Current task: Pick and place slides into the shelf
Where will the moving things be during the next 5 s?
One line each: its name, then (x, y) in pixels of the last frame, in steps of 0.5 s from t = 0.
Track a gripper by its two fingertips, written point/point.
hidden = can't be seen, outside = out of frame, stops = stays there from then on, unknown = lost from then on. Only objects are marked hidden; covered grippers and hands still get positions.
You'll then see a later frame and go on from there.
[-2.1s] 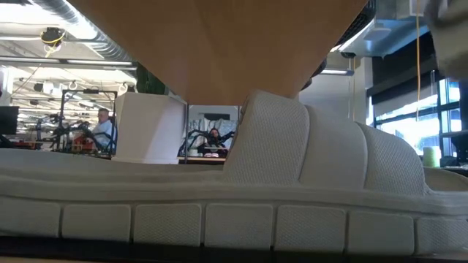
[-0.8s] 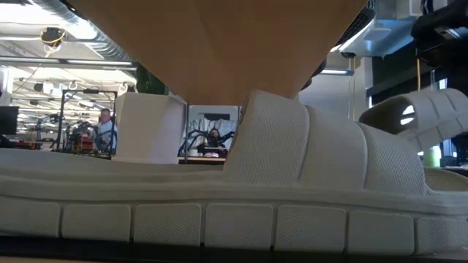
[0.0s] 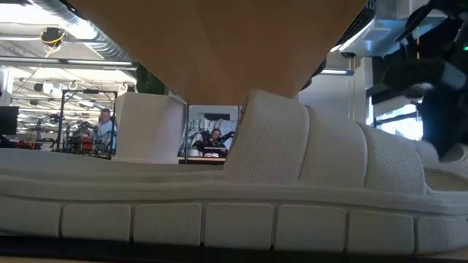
beige slide sandal: (362, 156) (327, 161) (314, 162) (306, 163) (302, 163) (305, 163) (307, 164) (307, 165) (304, 165) (290, 165) (284, 165)
beige slide sandal: (254, 188) (254, 188) (254, 188) (253, 188) (245, 188) (242, 189) stops
robot's right gripper: (416, 148)/(420, 149) (387, 167)/(391, 169) (378, 162)/(384, 164) (371, 157)/(376, 160) (377, 159)/(383, 163) (376, 157)/(393, 168) (385, 159)/(404, 171) (421, 145)/(440, 152) (408, 147)/(425, 157) (396, 142)/(413, 153) (361, 131)/(376, 143)

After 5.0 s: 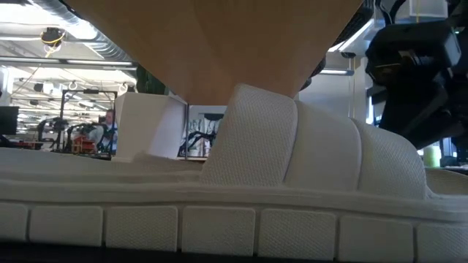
beige slide sandal: (284, 165) (284, 165) (277, 165) (266, 164) (260, 164) stops
beige slide sandal: (241, 190) (241, 190) (241, 190) (241, 190) (236, 190) (230, 191) stops
robot's right gripper: (361, 131)/(376, 143) (374, 139)/(388, 149) (372, 157)/(387, 167) (352, 164)/(368, 175) (345, 159)/(362, 172) (356, 164)/(371, 176) (382, 166)/(396, 176) (361, 146)/(375, 160) (348, 137)/(362, 154) (348, 139)/(362, 155) (353, 144)/(366, 158)

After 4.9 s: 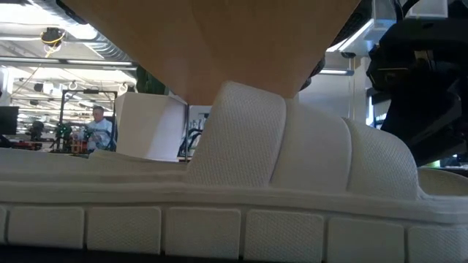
robot's left gripper: outside outside outside outside outside outside (103, 20)/(92, 6) (106, 41)/(101, 31) (112, 39)/(107, 26) (122, 55)/(123, 47) (123, 76)/(128, 71)
robot's right gripper: (351, 143)/(365, 157) (352, 143)/(365, 158) (347, 138)/(361, 154) (336, 135)/(349, 151) (352, 102)/(360, 114) (337, 61)/(342, 69) (290, 37)/(293, 46) (292, 46)/(293, 55) (320, 45)/(319, 54) (327, 42)/(326, 51) (333, 45)/(331, 54)

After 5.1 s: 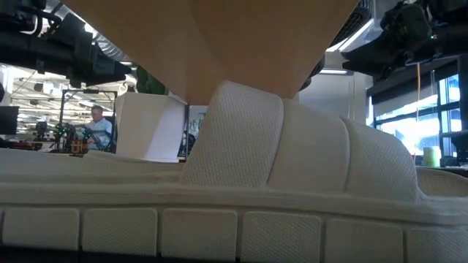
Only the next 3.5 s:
robot's left gripper: (123, 76)/(128, 71) (124, 78)/(127, 73) (121, 86)/(126, 81) stops
robot's right gripper: (336, 46)/(334, 55) (351, 54)/(348, 63) (351, 63)/(349, 72) stops

